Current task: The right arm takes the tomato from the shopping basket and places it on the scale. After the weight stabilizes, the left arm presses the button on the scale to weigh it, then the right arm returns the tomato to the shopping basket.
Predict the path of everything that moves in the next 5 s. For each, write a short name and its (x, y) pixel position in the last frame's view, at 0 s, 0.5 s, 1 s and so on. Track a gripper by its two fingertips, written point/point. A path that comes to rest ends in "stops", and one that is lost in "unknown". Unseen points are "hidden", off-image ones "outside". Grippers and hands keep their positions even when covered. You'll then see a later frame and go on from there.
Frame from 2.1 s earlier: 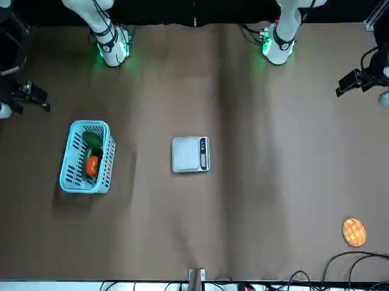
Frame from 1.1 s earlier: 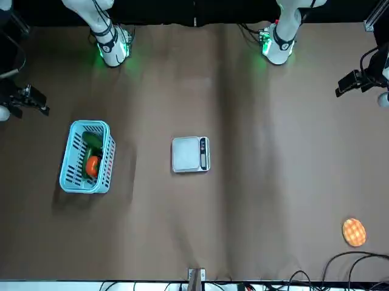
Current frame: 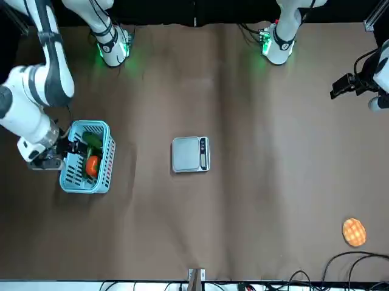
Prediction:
red tomato: (93, 166) (93, 166) (93, 166) (93, 166) (92, 166) (82, 160) (95, 150) (156, 147) (181, 151) (186, 151) (185, 153)
left gripper: (86, 146)/(87, 154) (92, 152)/(92, 160) (97, 158)/(97, 165) (100, 162)/(99, 168) (98, 162)/(98, 168) (86, 154)/(86, 161) (101, 141)/(101, 151) (162, 141)/(160, 149) (185, 146)/(183, 153) (190, 148)/(188, 154) (190, 149)/(188, 155)
right gripper: (331, 93)/(332, 98) (330, 94)/(331, 99) (329, 94)/(330, 99) (328, 95)/(330, 99) (328, 95)/(329, 99) (328, 95)/(329, 99) (328, 95)/(329, 99) (328, 95)/(329, 100) (327, 96)/(329, 101) (326, 98)/(327, 103) (323, 99)/(323, 103)

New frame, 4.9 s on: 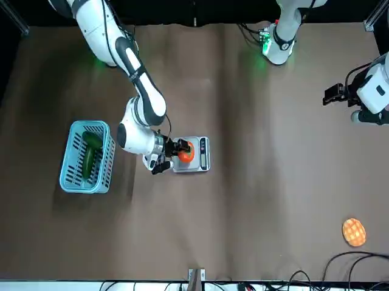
red tomato: (186, 152) (183, 156) (179, 159) (176, 159) stops
left gripper: (190, 149)/(188, 155) (188, 152)/(186, 158) (184, 155)/(182, 160) (181, 156)/(179, 162) (156, 155)/(158, 162) (103, 138)/(108, 149) (81, 101)/(83, 115) (58, 98)/(59, 113) (50, 100)/(52, 115) stops
right gripper: (323, 99)/(324, 104) (322, 97)/(322, 101) (311, 99)/(311, 103) (301, 104)/(301, 108) (301, 112)/(301, 115) (303, 118)/(303, 121) (305, 150)/(307, 152) (285, 153)/(288, 154) (265, 155)/(268, 155) (245, 157)/(247, 157) (225, 156)/(228, 156)

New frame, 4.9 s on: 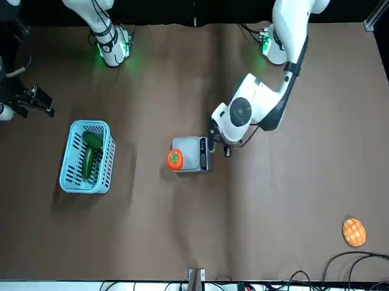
right gripper: (227, 157)/(229, 157) (215, 153)/(217, 153) (209, 155)/(211, 155) (205, 156)/(208, 156) (203, 156)/(205, 156) (202, 155)/(204, 155) (202, 155)/(204, 155) (202, 155)/(204, 155) (202, 155)/(204, 155) (202, 155)/(204, 155) (203, 158)/(205, 158)

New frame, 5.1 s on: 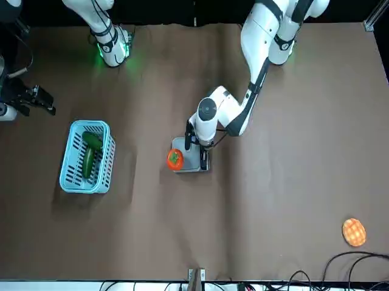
left gripper: (53, 98)/(55, 113) (53, 98)/(55, 113) (53, 98)/(55, 113) (53, 98)/(55, 113) (53, 98)/(55, 113) (53, 98)/(55, 113) (53, 98)/(55, 113) (53, 98)/(55, 113) (53, 98)/(55, 113) (53, 98)/(55, 113) (77, 109)/(80, 121)
right gripper: (203, 159)/(205, 159) (214, 162)/(217, 162) (238, 164)/(241, 164) (263, 161)/(266, 161) (282, 158)/(285, 158) (308, 149)/(310, 148) (307, 114)/(308, 117) (311, 103)/(312, 108) (317, 102)/(318, 106) (324, 100)/(324, 105) (324, 97)/(325, 102)

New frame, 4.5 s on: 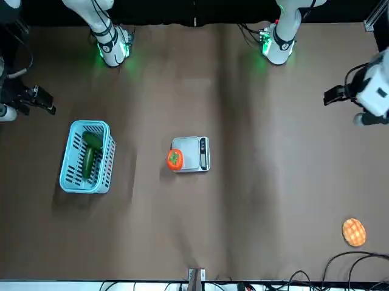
red tomato: (175, 159) (175, 159) (175, 159) (175, 159) (175, 159) (175, 159) (175, 159) (175, 159) (176, 160) (169, 165) (142, 159)
left gripper: (53, 98)/(55, 113) (79, 109)/(82, 121) (104, 120)/(109, 129) (129, 133)/(135, 139) (149, 153)/(156, 157) (163, 157)/(168, 160) (168, 157)/(172, 161) (171, 157)/(174, 161) (175, 158)/(175, 162) (170, 162)/(170, 166) (145, 156)/(145, 161)
right gripper: (324, 100)/(325, 105) (324, 97)/(325, 102) (325, 94)/(326, 99) stops

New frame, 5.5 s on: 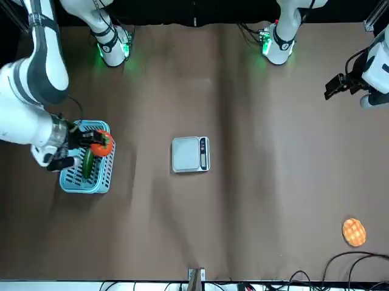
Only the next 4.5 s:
red tomato: (101, 143) (79, 144) (82, 150) (87, 156) (91, 160) (93, 162) stops
left gripper: (106, 139)/(105, 146) (85, 141)/(85, 148) (88, 147)/(88, 153) (93, 154)/(93, 159) (89, 149)/(89, 156) (77, 135)/(79, 144) (66, 121)/(69, 134) (58, 114)/(61, 127) (51, 107)/(54, 120) (45, 101)/(48, 115)

